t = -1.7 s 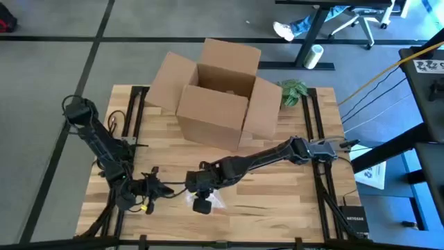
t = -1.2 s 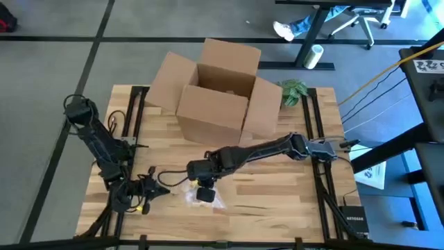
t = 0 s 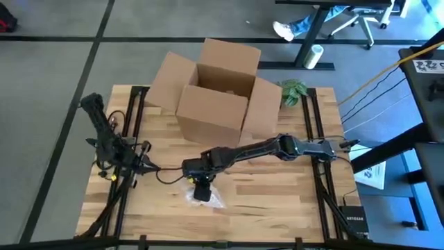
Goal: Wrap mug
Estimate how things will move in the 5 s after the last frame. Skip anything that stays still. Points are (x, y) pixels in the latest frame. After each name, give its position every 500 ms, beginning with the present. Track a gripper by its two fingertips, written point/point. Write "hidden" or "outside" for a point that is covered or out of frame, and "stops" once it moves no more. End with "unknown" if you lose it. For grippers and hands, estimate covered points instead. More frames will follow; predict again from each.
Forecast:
bubble-wrapped mug: (203, 194) (206, 193) (211, 191) (207, 180) (202, 166) (200, 144) (204, 110) (208, 93) (213, 103) (219, 112) (222, 118)
cardboard box: (214, 97) (214, 97) (214, 97) (214, 97) (214, 97) (214, 97) (214, 97) (216, 98) (219, 102) (222, 106) (224, 108)
left gripper: (160, 170)/(160, 168) (165, 160)/(165, 158) (167, 152)/(167, 150) (167, 150)/(167, 148) stops
right gripper: (196, 194)/(194, 178) (199, 190)/(198, 182) (202, 188)/(201, 182) (200, 176)/(199, 170) (197, 161)/(196, 156) (198, 140)/(197, 134) (204, 107)/(203, 102) (208, 91)/(208, 85) (211, 100)/(210, 94) (213, 109)/(212, 103) (216, 111)/(214, 103)

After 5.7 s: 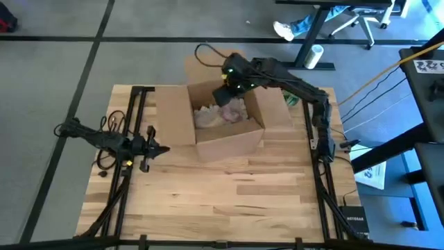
left gripper: (170, 149)/(170, 147) (170, 149)/(170, 147) (170, 149)/(170, 147) (170, 149)/(170, 147) (170, 149)/(170, 147) (169, 142)/(169, 140) (168, 130)/(167, 128) (167, 126)/(166, 123) stops
right gripper: (221, 97)/(219, 83) (231, 92)/(230, 82) (248, 112)/(248, 106) (263, 142)/(263, 139) (266, 148)/(266, 145) (268, 151)/(268, 149) (269, 152)/(269, 150) (269, 152)/(269, 149) (269, 149)/(269, 147) (272, 142)/(272, 140) (271, 137)/(271, 135)

